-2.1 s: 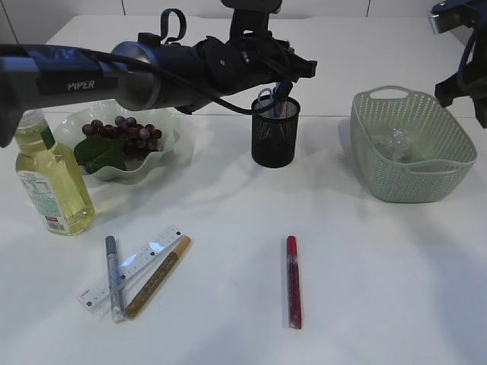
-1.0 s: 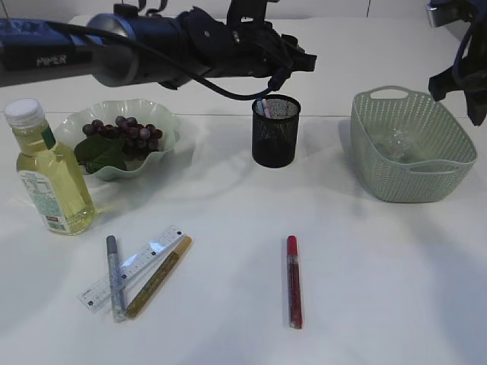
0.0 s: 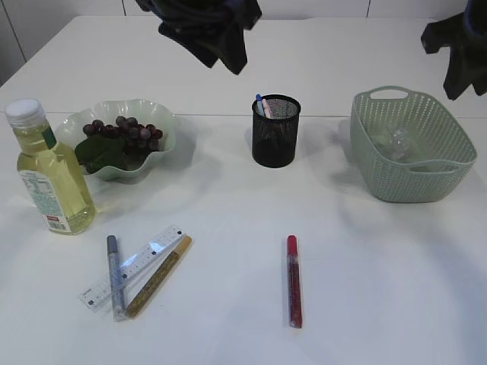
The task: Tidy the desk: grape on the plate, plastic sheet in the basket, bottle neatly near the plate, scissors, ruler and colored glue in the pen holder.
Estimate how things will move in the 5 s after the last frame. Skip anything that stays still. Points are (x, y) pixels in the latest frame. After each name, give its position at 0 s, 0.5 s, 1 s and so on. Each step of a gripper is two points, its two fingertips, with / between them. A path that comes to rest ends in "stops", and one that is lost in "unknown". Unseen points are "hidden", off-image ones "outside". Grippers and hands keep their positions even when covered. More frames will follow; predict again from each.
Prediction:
robot's left gripper: (217, 61)/(240, 66) (199, 33)/(228, 34) (175, 113)/(203, 119) (137, 165)/(161, 178) (114, 184)/(134, 201) (121, 217)/(140, 235) (111, 238)/(133, 259) (112, 236)/(134, 255) (111, 239)/(130, 260) (117, 242)/(135, 263) (117, 254)/(135, 274)
robot's right gripper: (453, 92)/(478, 89) (447, 81)/(473, 82) (462, 135)/outside outside outside stops

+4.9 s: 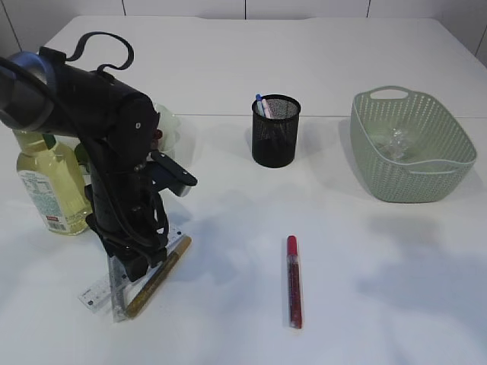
clear plastic ruler: (132, 268) (132, 268) (132, 268) (132, 268) (132, 268) (136, 268) (139, 268) (142, 269) (142, 269) (136, 273) (163, 251)
gold glitter glue pen: (158, 277) (158, 277) (158, 277) (158, 277) (160, 277) (180, 286) (205, 297) (202, 296) (187, 289) stops
robot's left gripper: (117, 254)/(135, 275) (122, 250)/(140, 271) (123, 250)/(139, 272) (127, 254)/(143, 276) (128, 253)/(143, 275) (130, 257)/(145, 279) (130, 261)/(145, 283) (133, 265)/(144, 280) (133, 266)/(143, 280) (127, 271)/(138, 286) (157, 257)/(171, 268)

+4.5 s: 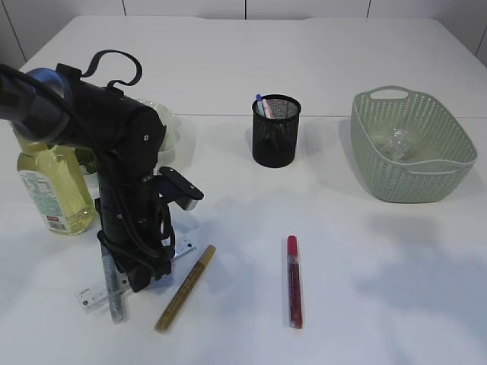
clear plastic ruler: (135, 274) (162, 252) (188, 230) (211, 192) (229, 133) (250, 77) (275, 36) (279, 44) (285, 49) (289, 58) (287, 77)
robot's left gripper: (127, 271)/(138, 285) (156, 258)/(170, 269) (177, 243)/(192, 252) (210, 198)/(225, 205) (222, 138)/(238, 144) (239, 59)/(256, 63) (273, 36)/(291, 39) (276, 35)/(294, 38) (283, 48)/(300, 51) (287, 65)/(304, 69) (287, 71)/(303, 74)

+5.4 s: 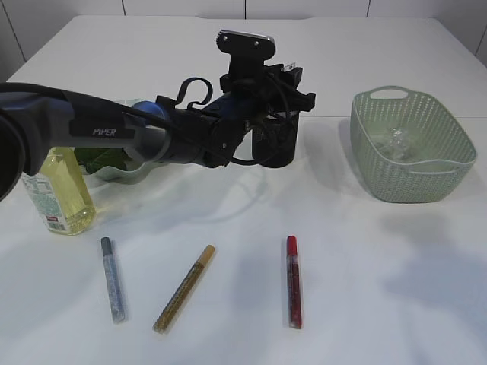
robot's left gripper: (287, 72)/(302, 74) (288, 70)/(302, 72) (280, 58)/(295, 61) (255, 45)/(272, 50) (220, 55)/(237, 61) (150, 87)/(182, 94) (137, 95)/(173, 101) (102, 131)/(140, 137) (62, 132)/(102, 136) (38, 153)/(78, 156) (30, 147)/(70, 150)
robot's right gripper: outside outside outside outside outside outside outside outside (485, 208)/outside (399, 247)/(436, 251) (325, 240)/(357, 243)

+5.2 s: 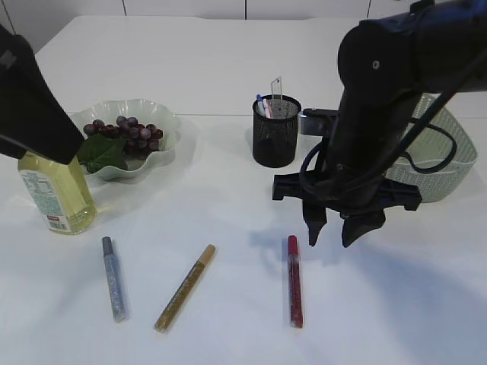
red glitter glue pen: (294, 282) (294, 282) (294, 282) (294, 282) (294, 282) (295, 282) (297, 283) (299, 284) (301, 287) (300, 290) (286, 254)
robot's right gripper: (311, 239)/(342, 241) (287, 271)/(316, 273) (282, 272)/(311, 273) (281, 283)/(309, 284) (282, 289)/(310, 291) (283, 291)/(311, 292) (289, 292)/(303, 292) (290, 292)/(303, 292) (294, 298)/(308, 297) (299, 302)/(311, 299) (287, 282)/(298, 277)

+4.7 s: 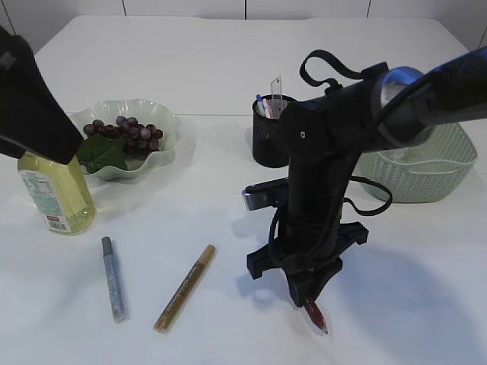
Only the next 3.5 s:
red glitter glue pen: (299, 290) (275, 227) (278, 169) (288, 87) (287, 37) (287, 48) (290, 61) (290, 72)
robot's right gripper: (296, 302)/(308, 297) (274, 246)/(284, 240) (275, 186)/(285, 180) (291, 98)/(302, 94) (281, 47)/(292, 44) (290, 68)/(300, 66) (284, 73)/(294, 71) (288, 84)/(298, 82)

